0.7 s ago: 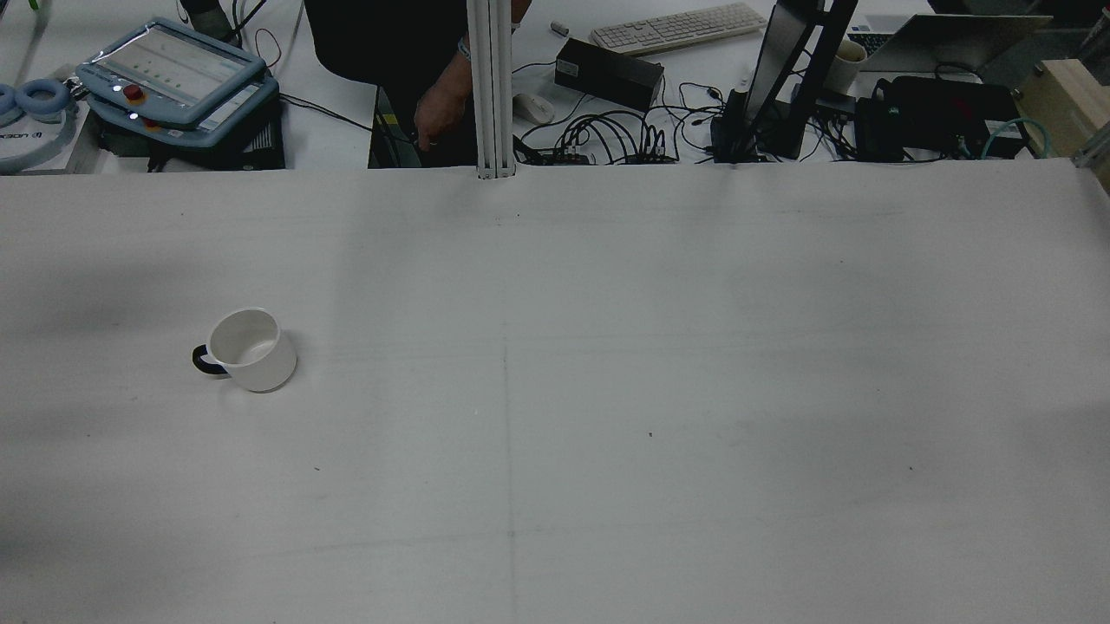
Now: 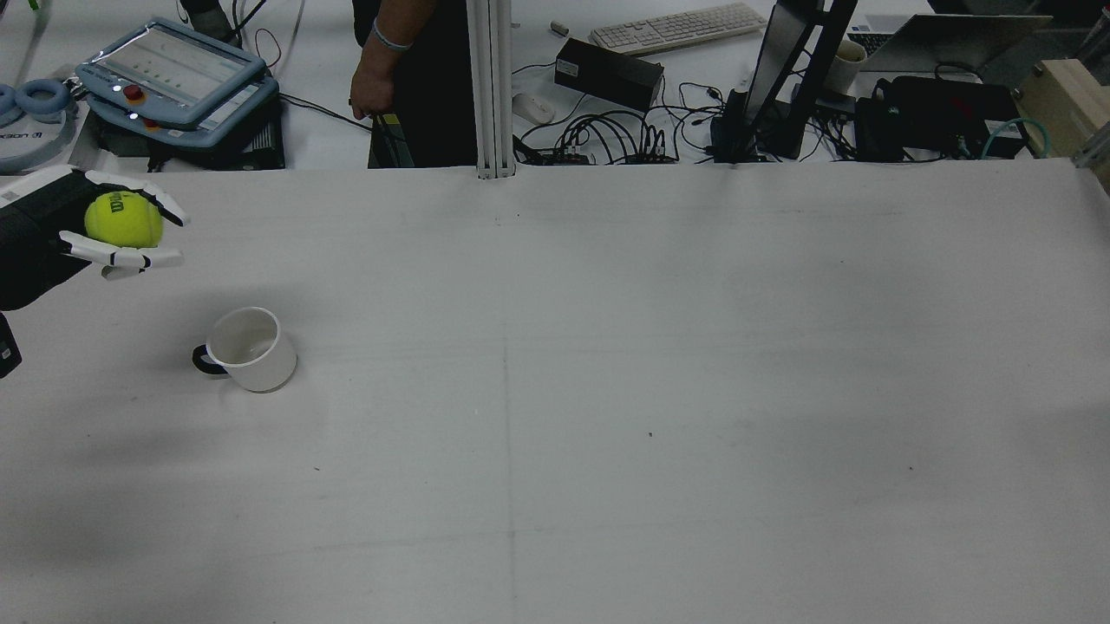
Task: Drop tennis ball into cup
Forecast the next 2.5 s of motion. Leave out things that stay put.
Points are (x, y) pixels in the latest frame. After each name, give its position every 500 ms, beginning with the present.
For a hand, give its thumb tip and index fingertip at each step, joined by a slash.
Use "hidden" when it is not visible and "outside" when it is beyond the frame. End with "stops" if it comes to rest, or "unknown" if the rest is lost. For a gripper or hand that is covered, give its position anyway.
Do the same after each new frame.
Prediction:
yellow tennis ball: (123, 222) (188, 265) (195, 264) (215, 294) (249, 345) (253, 348)
black and white robot hand: (179, 257)/(184, 224) (238, 298)/(245, 267) (240, 295)/(255, 240) (235, 295)/(253, 205) (231, 297)/(248, 198) (193, 209)/(186, 94)
human hand on the left: outside (327, 26)/(322, 38) (349, 49)/(339, 59) (345, 61)/(330, 69) stops
human hand on the right: (354, 107)/(359, 118) (393, 117)/(402, 133) (427, 81)/(411, 88) (459, 55)/(449, 66) (464, 54)/(456, 64) (468, 55)/(461, 66)

